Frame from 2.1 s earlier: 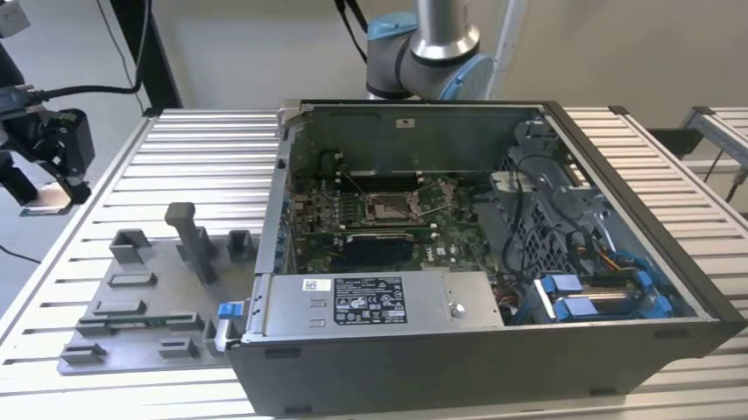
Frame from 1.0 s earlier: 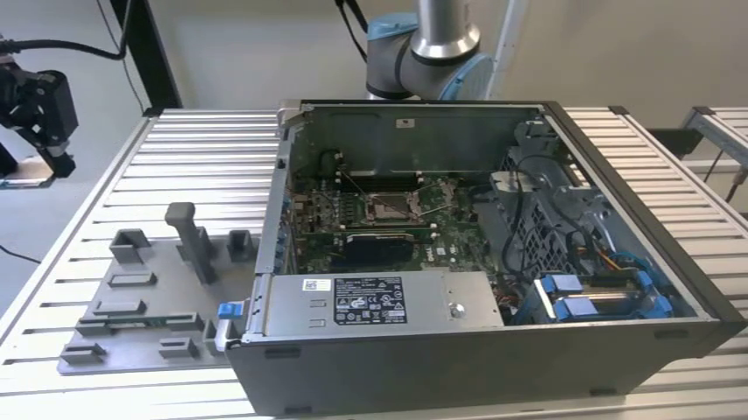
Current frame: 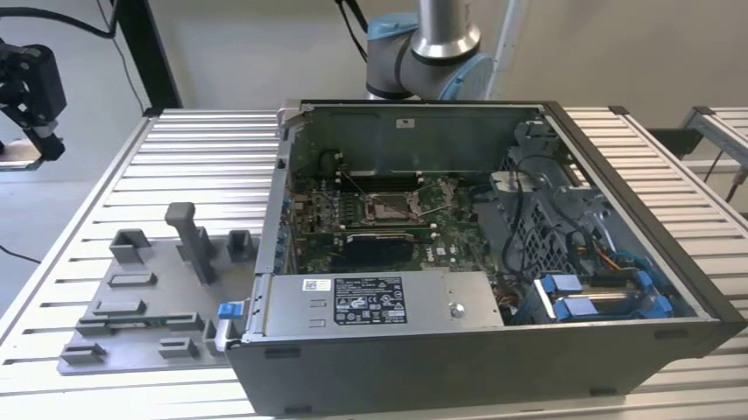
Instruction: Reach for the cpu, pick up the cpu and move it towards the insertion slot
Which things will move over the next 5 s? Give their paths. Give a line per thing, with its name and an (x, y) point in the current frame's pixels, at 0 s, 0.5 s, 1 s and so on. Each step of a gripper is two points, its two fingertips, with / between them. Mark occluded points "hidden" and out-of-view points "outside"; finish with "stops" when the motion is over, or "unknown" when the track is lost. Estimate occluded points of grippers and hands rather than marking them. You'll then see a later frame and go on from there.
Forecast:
silver CPU chip: (18, 155) (21, 155) (29, 155) (43, 155) (58, 155) (74, 154) (88, 153) (102, 153) (121, 153) (141, 152) (160, 152)
gripper: (30, 153)/(30, 153) (33, 153)/(33, 153) (44, 153)/(44, 153) (59, 154)/(59, 154) (73, 154)/(73, 154) (88, 154)/(88, 154) (102, 154)/(102, 154) (118, 155)/(118, 155) (135, 155)/(135, 155) (156, 155)/(156, 155) (177, 156)/(177, 156)

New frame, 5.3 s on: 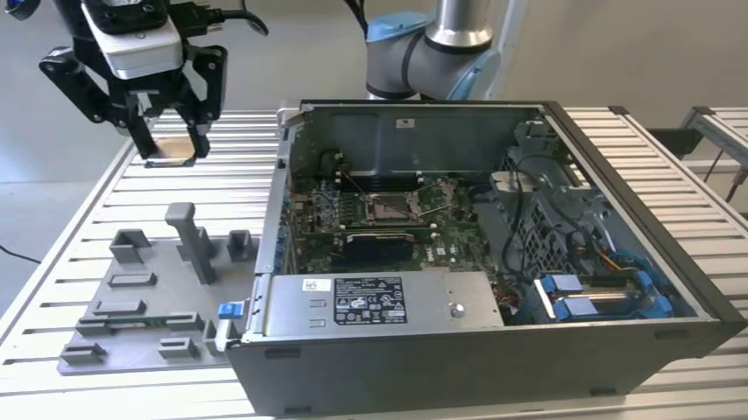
silver CPU chip: (172, 152) (192, 151) (212, 150) (231, 150) (249, 149) (265, 149) (280, 149) (295, 149) (311, 149) (326, 149) (342, 148)
gripper: (189, 156)/(189, 156) (209, 156)/(209, 156) (227, 156)/(227, 156) (246, 157)/(246, 157) (263, 157)/(263, 157) (279, 157)/(279, 157) (294, 157)/(294, 157) (309, 158)/(309, 158) (324, 158)/(324, 158) (338, 158)/(338, 158) (348, 158)/(348, 158)

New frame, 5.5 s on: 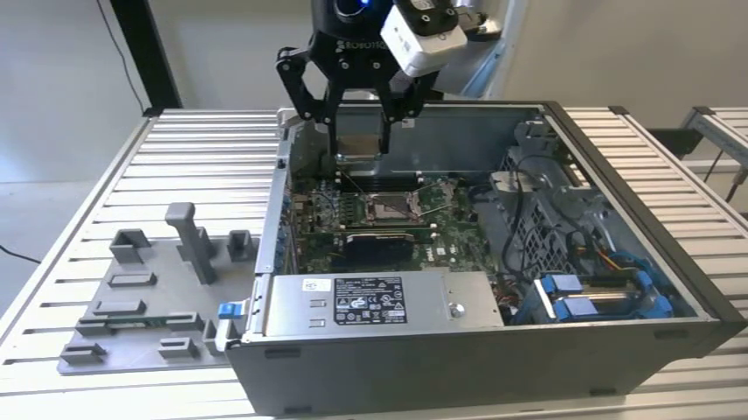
silver CPU chip: (358, 148) (378, 148) (399, 147) (410, 146) (412, 144) (412, 143) (411, 139) (410, 134) (408, 129) (408, 126) (408, 123)
gripper: (364, 158)/(364, 158) (385, 158)/(385, 158) (404, 158)/(404, 158) (416, 158)/(416, 158) (416, 158)/(416, 158) (415, 154)/(415, 154) (413, 148)/(413, 148) (411, 144)/(411, 144) (410, 139)/(410, 139) (409, 135)/(409, 135) (410, 131)/(410, 131)

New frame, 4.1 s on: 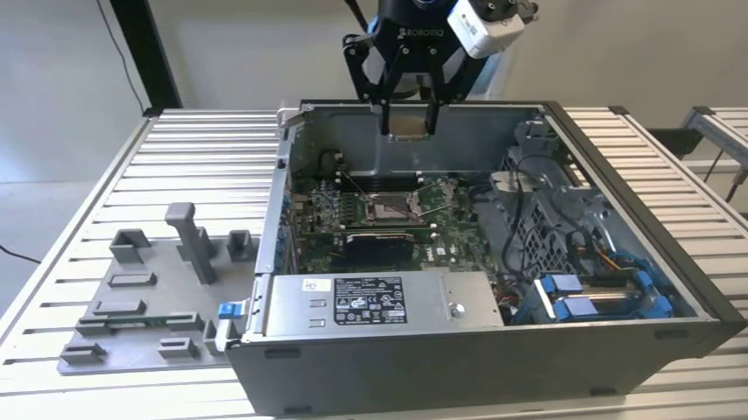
silver CPU chip: (408, 128) (408, 125) (409, 122) (409, 119) (409, 117) (408, 115) stops
gripper: (410, 138)/(410, 138) (409, 134)/(409, 134) (410, 130)/(410, 130) (411, 128)/(411, 128) (410, 125)/(410, 125) (410, 122)/(410, 122) (408, 120)/(408, 120) stops

